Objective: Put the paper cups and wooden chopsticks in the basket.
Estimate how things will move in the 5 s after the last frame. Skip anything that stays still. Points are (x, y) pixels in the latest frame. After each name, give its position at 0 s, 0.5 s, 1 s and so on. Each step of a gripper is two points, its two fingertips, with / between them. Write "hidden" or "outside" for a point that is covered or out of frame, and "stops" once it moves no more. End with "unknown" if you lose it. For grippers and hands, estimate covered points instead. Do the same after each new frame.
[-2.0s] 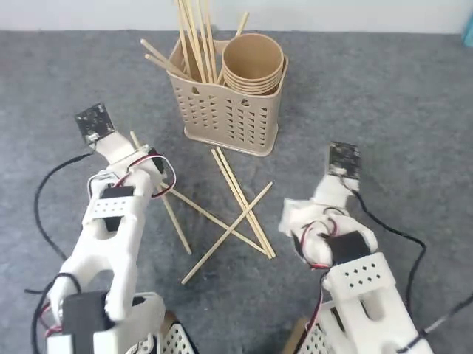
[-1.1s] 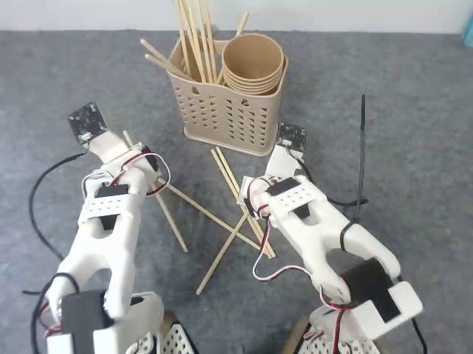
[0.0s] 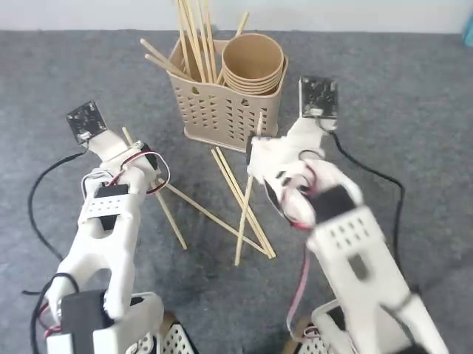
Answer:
wooden chopstick: (249, 189) (259, 65) hidden hidden hidden (208, 53) stops
wooden chopstick: (154, 188) (154, 188) (154, 185) (153, 184) (152, 185) (150, 182) (145, 167) (137, 88) (165, 33) (186, 45) (192, 56)
left gripper: (138, 163)/(143, 160) (138, 163)/(143, 160) (138, 160)/(143, 157) (137, 159)/(142, 156) (136, 159)/(141, 156) (134, 156)/(139, 153) (126, 138)/(131, 135) (103, 47)/(109, 45) (126, 0)/(133, 0) (157, 0)/(167, 0) (145, 0)/(170, 0)
right gripper: (253, 137)/(261, 139) (270, 29)/(282, 28) (219, 8)/(232, 8) (221, 33)/(237, 32) (260, 88)/(278, 86) (292, 138)/(310, 136) (294, 173)/(302, 173) (295, 187)/(299, 187) stops

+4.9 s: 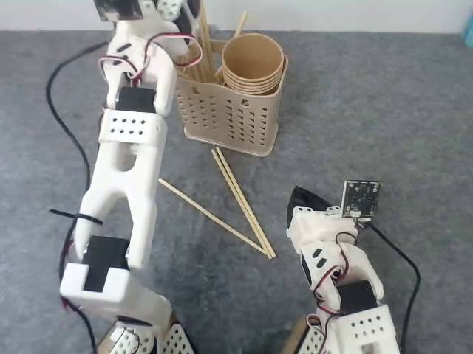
wooden chopstick: (214, 218) (214, 218) (214, 217) (214, 213) (214, 212) (214, 212) (203, 223) (194, 219) (190, 209) (179, 205) (176, 204)
left gripper: (154, 0)/(181, 0) (109, 0)/(127, 0) (141, 148)/(157, 140) (160, 180)/(176, 170) (164, 182)/(181, 171) (164, 186)/(179, 176) (166, 188)/(174, 182) (157, 167)/(162, 164) (148, 150)/(154, 147) (131, 150)/(137, 147) (127, 150)/(133, 147)
right gripper: (295, 187)/(299, 187) (295, 187)/(299, 187) (295, 187)/(299, 187) (295, 187)/(299, 187) (295, 187)/(299, 187) (295, 187)/(299, 187) (295, 188)/(299, 188) (274, 198)/(279, 197) (243, 193)/(251, 190) (233, 201)/(245, 196) (233, 204)/(242, 200)

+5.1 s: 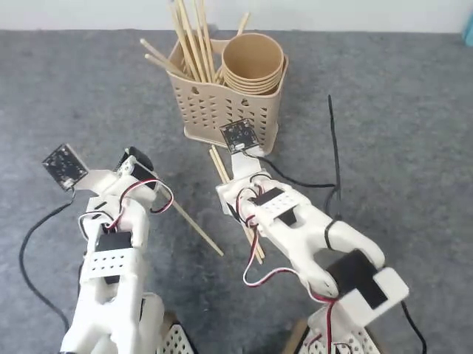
wooden chopstick: (176, 204) (177, 204) (177, 203) (177, 203) (177, 203) (177, 202) (177, 201) (177, 201) (177, 201) (154, 173) (129, 81)
wooden chopstick: (236, 206) (237, 205) (239, 203) (226, 124) (223, 58) (212, 54) (202, 52) (201, 59) stops
wooden chopstick: (239, 202) (240, 202) (241, 202) (229, 120) (226, 55) (219, 52) (213, 51) (212, 56) stops
left gripper: (127, 150)/(133, 147) (131, 150)/(137, 147) (135, 151)/(140, 148) (135, 151)/(140, 148) (135, 151)/(140, 148) (134, 150)/(140, 146) (134, 148)/(140, 145) (134, 148)/(140, 145) (134, 148)/(140, 145) (106, 119)/(112, 116) (72, 41)/(83, 38)
right gripper: (233, 204)/(241, 201) (231, 198)/(239, 194) (230, 192)/(237, 188) (222, 108)/(231, 106) (211, 22)/(225, 17) (198, 11)/(214, 8) (189, 0)/(208, 0) (242, 0)/(263, 0) (282, 165)/(303, 165) (291, 215)/(308, 213) (294, 203)/(307, 203)

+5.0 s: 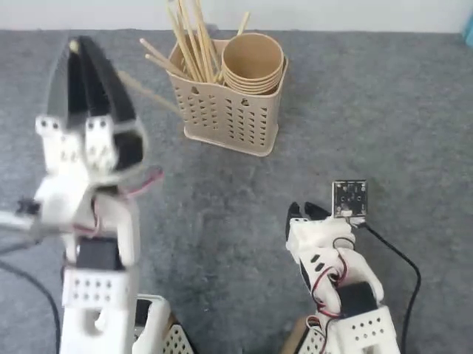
wooden chopstick: (129, 81) (157, 38) (173, 48) (181, 63) stops
left gripper: (72, 41)/(83, 38) (118, 0)/(126, 0) (137, 0)/(158, 0) (130, 0)/(164, 0) (62, 18)/(70, 18) (104, 138)/(110, 137) (123, 189)/(129, 189) (142, 240)/(147, 240) (140, 240)/(146, 240) (137, 237)/(143, 236) (137, 237)/(143, 236)
right gripper: (294, 203)/(307, 203) (294, 204)/(307, 204) (294, 204)/(307, 204) (294, 204)/(307, 204) (294, 205)/(299, 205) (336, 198)/(340, 198) (330, 218)/(334, 218) (324, 239)/(329, 238) stops

